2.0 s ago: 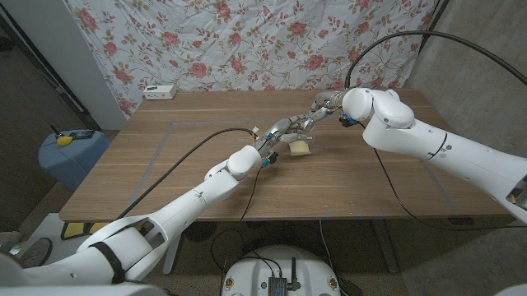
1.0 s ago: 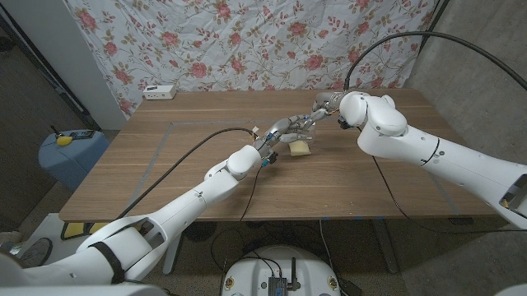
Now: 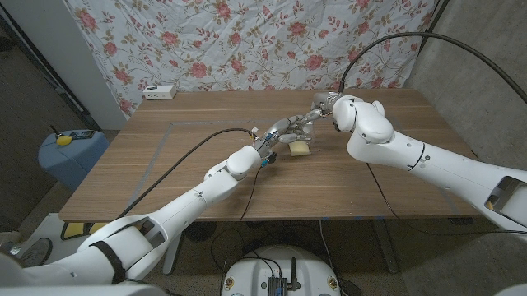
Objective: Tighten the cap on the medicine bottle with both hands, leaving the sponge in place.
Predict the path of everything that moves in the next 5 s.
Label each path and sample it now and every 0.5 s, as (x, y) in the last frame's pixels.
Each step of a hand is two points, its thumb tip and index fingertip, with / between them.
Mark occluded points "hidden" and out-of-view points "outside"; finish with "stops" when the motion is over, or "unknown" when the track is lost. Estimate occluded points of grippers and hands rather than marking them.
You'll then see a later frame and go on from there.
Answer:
clear medicine bottle with white cap: (306, 132) (306, 132) (306, 132) (306, 132) (306, 132) (306, 132) (302, 129) (296, 127) (287, 126) (278, 126) (270, 127)
left robot hand: (310, 137)/(311, 120) (309, 136)/(310, 119) (309, 136)/(310, 118) (309, 136)/(310, 118) (309, 136)/(310, 118) (310, 136)/(310, 118) (305, 134)/(305, 114) (298, 132)/(297, 112) (289, 132)/(286, 110) (281, 132)/(276, 109) (274, 132)/(268, 110)
right robot hand: (297, 123)/(308, 118) (297, 120)/(310, 118) (298, 118)/(312, 118) (298, 117)/(312, 117) (298, 116)/(313, 116) (297, 114)/(311, 114) (295, 113)/(309, 112) (295, 109)/(306, 107) (296, 104)/(306, 101) (298, 99)/(306, 97) (302, 95)/(310, 94)

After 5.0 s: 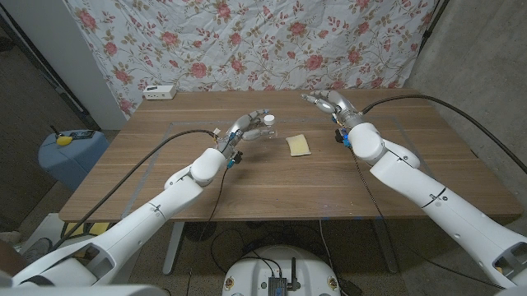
clear medicine bottle with white cap: (270, 127) (262, 128) (259, 131) (256, 134) (255, 138) (256, 140) (255, 142) (256, 143) (255, 144) stops
left robot hand: (274, 132)/(268, 110) (267, 134)/(259, 112) (264, 137)/(256, 115) (261, 141)/(253, 119) (260, 145)/(252, 122) (260, 147)/(253, 125) (260, 148)/(253, 127) stops
right robot hand: (302, 95)/(310, 94) (308, 94)/(314, 93) (313, 101)/(317, 94) (318, 108)/(321, 96) (319, 112)/(323, 97) stops

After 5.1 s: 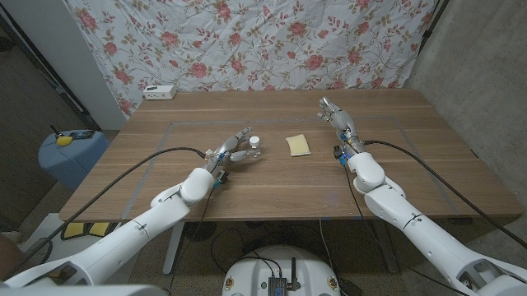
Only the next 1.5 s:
left robot hand: (259, 152)/(251, 129) (257, 148)/(248, 127) (255, 141)/(245, 123) (249, 127)/(242, 116)

